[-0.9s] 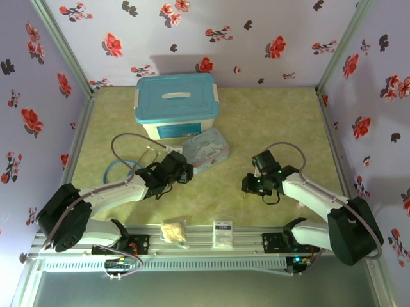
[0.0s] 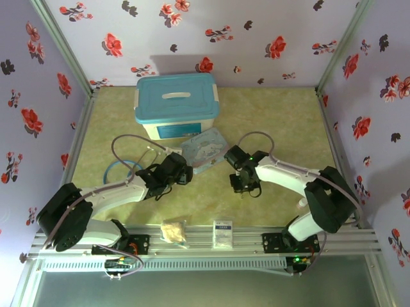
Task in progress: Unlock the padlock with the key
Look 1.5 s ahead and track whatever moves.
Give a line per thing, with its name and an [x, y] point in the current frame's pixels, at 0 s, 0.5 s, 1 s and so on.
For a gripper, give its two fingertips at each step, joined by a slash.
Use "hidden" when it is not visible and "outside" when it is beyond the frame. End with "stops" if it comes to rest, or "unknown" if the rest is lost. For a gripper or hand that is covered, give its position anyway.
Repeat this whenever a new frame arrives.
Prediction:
robot's left gripper: [175, 168]/[189, 170] [173, 171]/[187, 172] [149, 157]/[172, 156] [113, 154]/[138, 152]
robot's right gripper: [238, 189]/[242, 188] [234, 191]/[238, 190] [231, 171]/[244, 170] [267, 148]/[290, 150]

